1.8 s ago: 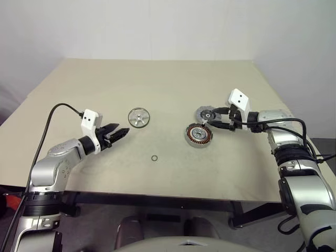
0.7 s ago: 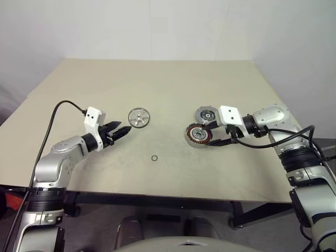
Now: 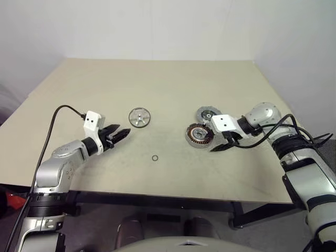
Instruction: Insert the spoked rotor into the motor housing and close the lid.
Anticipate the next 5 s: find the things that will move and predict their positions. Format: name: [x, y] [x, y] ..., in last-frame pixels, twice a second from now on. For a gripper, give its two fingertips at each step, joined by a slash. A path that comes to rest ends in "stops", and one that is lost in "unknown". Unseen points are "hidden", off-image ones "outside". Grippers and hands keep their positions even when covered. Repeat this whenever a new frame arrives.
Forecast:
motor housing with copper coils: [199, 135] [199, 135] [199, 135] [201, 132] [196, 132] [181, 130] [168, 128] [161, 129] stops
round grey motor lid: [208, 115] [208, 115] [208, 115] [220, 118] [214, 119] [200, 117] [187, 116] [181, 116] stops
right gripper: [205, 137]/[210, 151] [209, 134]/[214, 151] [208, 135]/[214, 149] [206, 133]/[209, 141] [201, 133]/[204, 141] [185, 131]/[188, 139] [171, 130]/[173, 138] [164, 130]/[166, 139] [160, 133]/[162, 142] [155, 138]/[157, 148] [153, 144]/[154, 153]

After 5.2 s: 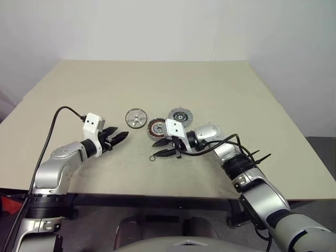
small metal ring: [152, 158] [152, 158] [152, 158] [152, 158] [152, 158] [152, 158] [153, 157] [150, 139] [157, 126] stops
right gripper: [152, 146]/[153, 155] [159, 154]/[161, 163] [154, 157]/[156, 166] [151, 153]/[152, 162] [149, 153]/[150, 162] [150, 153]/[151, 162] [151, 154]/[152, 161] [149, 135]/[149, 142] [156, 122]/[156, 129] stops

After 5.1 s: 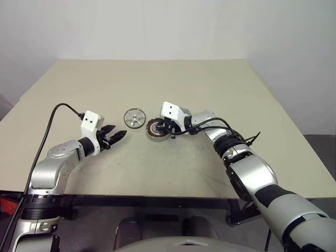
silver spoked rotor: [135, 118] [135, 118] [135, 118] [135, 118] [135, 118] [135, 118] [136, 118] [136, 118] [138, 118] [140, 116] [141, 114]
left gripper: [116, 126]/[127, 131] [116, 126]/[127, 131] [116, 126]/[127, 131] [116, 126]/[127, 131] [115, 126]/[127, 131] [116, 125]/[127, 129] [118, 123]/[127, 127] [121, 122]/[126, 124] [128, 122]/[130, 124] [139, 122]/[141, 123] [138, 117]/[140, 119]
right gripper: [158, 124]/[158, 130] [158, 124]/[158, 130] [156, 123]/[157, 128] [155, 122]/[156, 125] [158, 125]/[158, 128] [156, 121]/[157, 123] [158, 113]/[159, 115] [163, 106]/[164, 108] [166, 103]/[167, 105] [169, 110]/[169, 112] [169, 109]/[169, 111]

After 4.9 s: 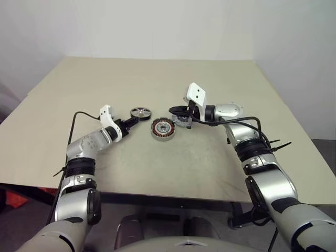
silver spoked rotor: [141, 114] [140, 114] [141, 114] [150, 116] [160, 118] [166, 120] [165, 123] [164, 126] stops
left gripper: [137, 118]/[139, 120] [143, 113]/[145, 115] [143, 115]/[145, 117] [151, 118]/[153, 120] [161, 120]/[162, 122] [166, 122]/[168, 125] [167, 123]/[168, 126] [163, 125]/[165, 128] [150, 133]/[153, 135] [147, 127]/[149, 129] [142, 125]/[145, 127]
right gripper: [169, 109]/[169, 111] [169, 110]/[169, 112] [169, 109]/[169, 111] [178, 110]/[178, 112] [188, 113]/[189, 115] [195, 114]/[195, 116] [194, 112]/[195, 114] [193, 111]/[194, 113] [185, 112]/[185, 114] [162, 119]/[163, 121] [158, 125]/[159, 127]

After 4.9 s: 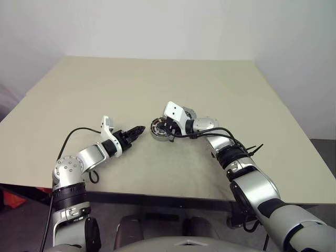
motor housing with copper coils: [163, 129] [163, 129] [162, 129] [160, 129] [159, 129] [158, 129] [157, 130] [155, 131] [151, 133] [145, 134] [138, 133]
round grey motor lid: [184, 117] [184, 117] [182, 117] [181, 116] [180, 116] [179, 117] [178, 118] [176, 120] [173, 124] [169, 128] [164, 130]
silver spoked rotor: [163, 128] [163, 128] [162, 128] [160, 127] [159, 127] [158, 127] [157, 128] [155, 129] [150, 131] [144, 132] [138, 131]
left gripper: [143, 126]/[145, 128] [139, 121]/[142, 122] [136, 114]/[139, 115] [137, 116]/[139, 117] [137, 118]/[140, 119] [138, 121]/[141, 122] [139, 122]/[142, 124] [141, 124]/[143, 125] [139, 124]/[142, 126] [139, 124]/[141, 125] [124, 121]/[127, 122]
right gripper: [158, 125]/[159, 128] [160, 123]/[162, 127] [163, 122]/[168, 136] [164, 123]/[169, 139] [165, 125]/[170, 142] [164, 125]/[169, 143] [160, 123]/[165, 142] [157, 122]/[162, 140] [151, 122]/[156, 142] [145, 122]/[148, 143] [139, 121]/[141, 142]

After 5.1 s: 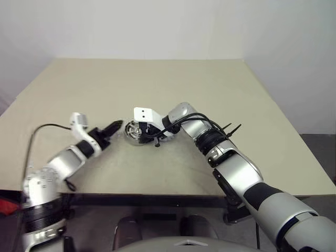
round grey motor lid: [163, 131] [162, 132] [162, 132] [161, 133] [162, 133] [162, 132] [161, 132] [160, 129] [157, 125] [161, 126] [162, 128]
left gripper: [120, 120]/[123, 121] [107, 121]/[110, 122] [110, 122]/[113, 123] [113, 122]/[116, 124] [116, 122]/[119, 123] [118, 123]/[121, 124] [120, 124]/[122, 125] [119, 125]/[122, 127] [124, 129]/[127, 131] stops
right gripper: [138, 121]/[140, 142] [136, 121]/[138, 141] [137, 117]/[136, 137] [138, 113]/[134, 133] [170, 105]/[165, 123] [181, 119]/[178, 128] [179, 135]/[177, 138] [164, 133]/[163, 136] [160, 130]/[160, 132] [169, 128]/[168, 130] [173, 128]/[172, 130]

